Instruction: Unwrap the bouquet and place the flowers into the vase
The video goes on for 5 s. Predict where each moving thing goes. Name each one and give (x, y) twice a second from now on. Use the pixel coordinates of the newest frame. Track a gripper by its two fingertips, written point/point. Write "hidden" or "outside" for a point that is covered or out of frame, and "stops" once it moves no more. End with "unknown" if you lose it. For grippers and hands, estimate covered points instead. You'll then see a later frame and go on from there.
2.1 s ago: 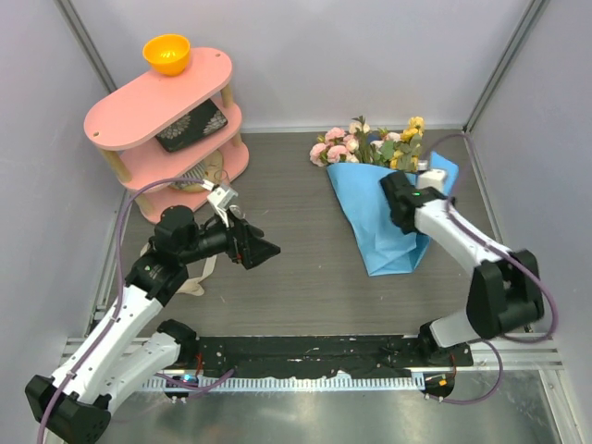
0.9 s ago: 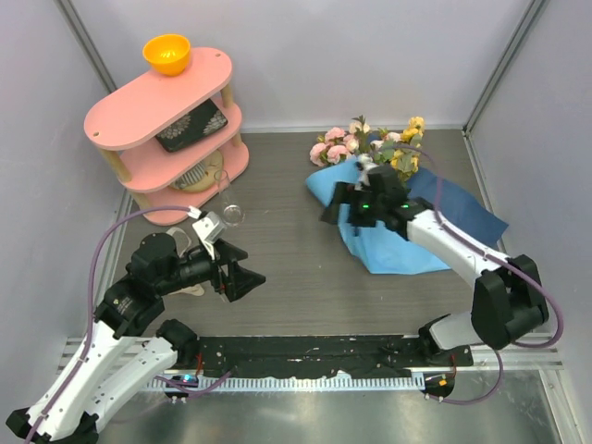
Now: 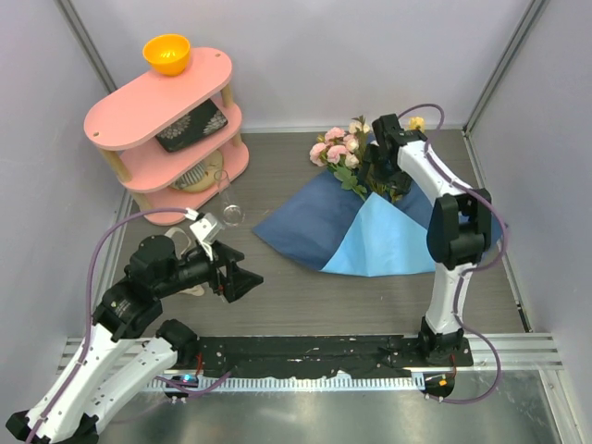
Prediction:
blue wrapping paper: (379, 222) (381, 232) (383, 241) stops
pink rose stem: (344, 172) (344, 172) (344, 172) (344, 172) (344, 172) (344, 172) (344, 172) (344, 171) (348, 159) (342, 154) (327, 156)
robot's left gripper: (245, 256)/(264, 277) (247, 257)/(265, 277) (256, 254)/(273, 273) (247, 258)/(265, 278) (247, 260)/(265, 279) (248, 260)/(266, 279) (249, 260)/(267, 278) (249, 260)/(267, 279) (248, 261)/(266, 279) (251, 261)/(268, 279) (269, 224)/(288, 234)
robot's right gripper: (366, 186)/(395, 194) (354, 262)/(388, 264) (363, 264)/(394, 268) (394, 203)/(405, 208) (382, 204)/(389, 208) (388, 205)/(397, 210) (362, 197)/(370, 196) (363, 203)/(365, 203) (370, 187)/(370, 187) (355, 185)/(355, 185) (355, 192)/(356, 192)

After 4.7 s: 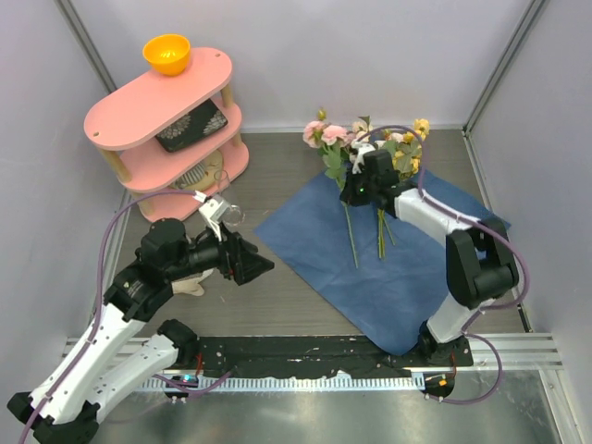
pink rose stem: (331, 160) (323, 152) (316, 144) (310, 136) (304, 128) (206, 63) (182, 52) (191, 75) (200, 101) (206, 118) (212, 124)
robot's left gripper: (258, 248)/(274, 262) (299, 206)/(310, 208) (312, 178)/(328, 179) (325, 184)/(336, 184) (320, 177)/(322, 177) (212, 85)/(215, 85) (197, 80)/(199, 80) (205, 101)/(207, 101) (210, 129)/(212, 129) (200, 142)/(224, 140) (183, 161)/(221, 160)
robot's right gripper: (346, 196)/(346, 196) (342, 199)/(343, 198) (333, 205)/(333, 205) (331, 210)/(332, 210) (327, 215)/(350, 202) (343, 206)/(371, 196) (343, 206)/(371, 196) (342, 207)/(370, 198) (341, 208)/(369, 198) (339, 213)/(366, 203) (342, 204)/(360, 202)

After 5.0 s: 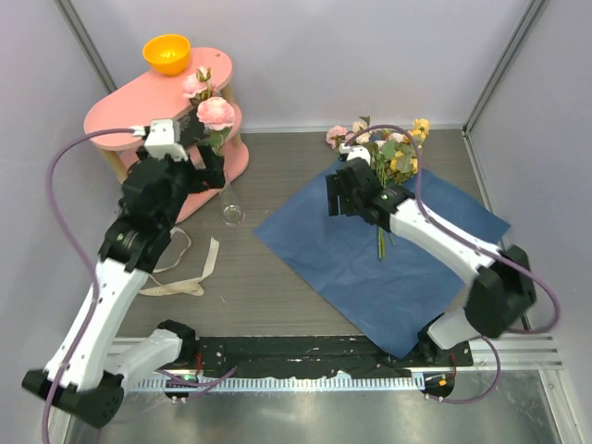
pink rose stem: (353, 163) (353, 163) (353, 163) (353, 163) (353, 163) (351, 158) (334, 159) (328, 151) (329, 149) (332, 147) (322, 140)
robot's left gripper: (184, 159)/(222, 157) (235, 216)/(259, 226) (246, 225)/(267, 237) (249, 225)/(269, 237) (250, 225)/(270, 236) (252, 224)/(271, 234) (281, 221)/(297, 223) (313, 207)/(330, 206) (323, 180)/(337, 180) (328, 181)/(340, 182) (335, 179)/(343, 180)
robot's right gripper: (336, 204)/(361, 201) (369, 212)/(370, 212) (395, 205)/(399, 205) (375, 202)/(388, 202) (376, 201)/(383, 201) (366, 198)/(366, 198) (344, 213)/(344, 213) (345, 225)/(345, 225) stops

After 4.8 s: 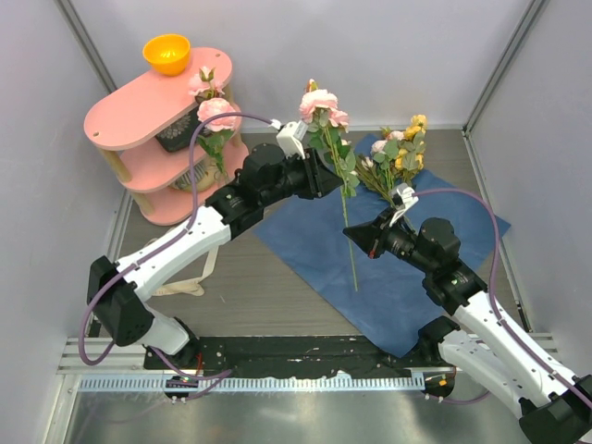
pink rose stem: (332, 147) (300, 125) (268, 103) (227, 81) (172, 58) (182, 75) (184, 98) (185, 121) (186, 138) stops
robot's left gripper: (334, 178)/(342, 179) (342, 180)/(343, 180) (310, 164)/(310, 165) (223, 109)/(223, 109) (190, 91)/(190, 91) (199, 105)/(199, 105) (191, 121)/(207, 120) (154, 144)/(193, 134) (173, 141)/(213, 133) (169, 144)/(211, 146) (235, 189)/(261, 208)
robot's right gripper: (345, 230)/(345, 229) (344, 231)/(344, 231) (348, 228)/(370, 221) (349, 225)/(372, 220) (349, 226)/(372, 221) (349, 226)/(372, 221) (347, 226)/(370, 221) (343, 227)/(366, 223) (339, 228)/(361, 225) (355, 203)/(381, 206) (409, 215)/(424, 218)

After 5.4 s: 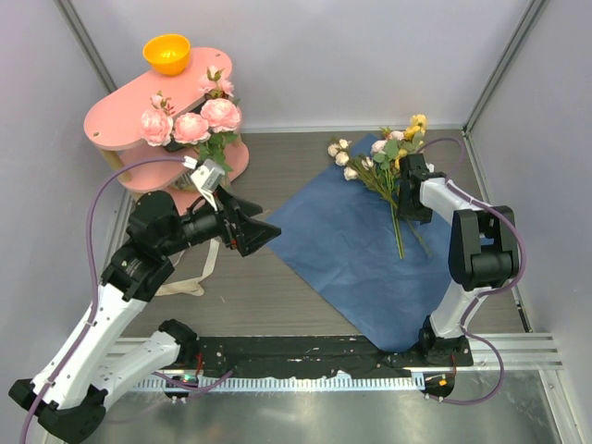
cream rose stem: (367, 176) (367, 171) (366, 166) (356, 152) (332, 124) (317, 124) (308, 127) (271, 109) (237, 90) (237, 86) (240, 80)
robot's left gripper: (262, 209)/(280, 228) (263, 210)/(280, 230) (264, 212)/(280, 228) (274, 211)/(289, 219) (308, 215)/(324, 216) (315, 179)/(335, 184) (319, 173)/(327, 175) (301, 162)/(301, 163) (237, 128)/(237, 129) (229, 122)/(229, 122) (233, 115)/(233, 115)
robot's right gripper: (407, 221)/(421, 223) (399, 223)/(409, 223) (396, 223)/(397, 223) (390, 210)/(390, 210) (344, 213)/(344, 213) (336, 225)/(336, 225) (334, 228)/(334, 228) (335, 226)/(353, 215) stops

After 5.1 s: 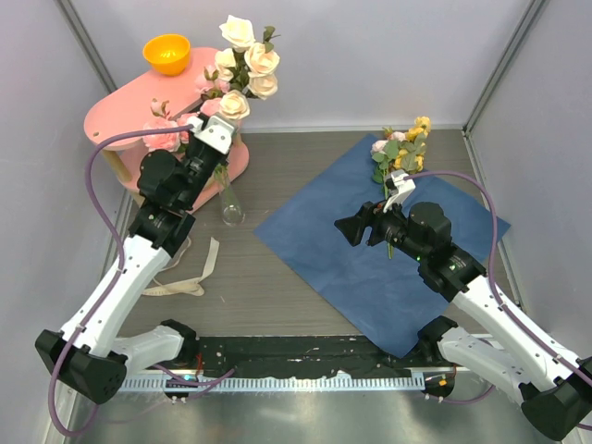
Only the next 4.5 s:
pink rose stem: (216, 125) (216, 124) (215, 124) (214, 123) (214, 123) (214, 123) (214, 123) (214, 123) (214, 123) (229, 126)
cream rose stem: (240, 79) (238, 80) (235, 82) (232, 82) (229, 77) (235, 88) (230, 97) (225, 107) (220, 116) (224, 128)
robot's left gripper: (232, 112)/(233, 113) (230, 113)/(231, 114) (232, 122)/(232, 122) (228, 119)/(229, 119) (225, 113)/(225, 114) (228, 125)/(229, 125) (226, 137)/(227, 137) (224, 148)/(224, 148) (224, 156)/(225, 156) (216, 165)/(234, 166)

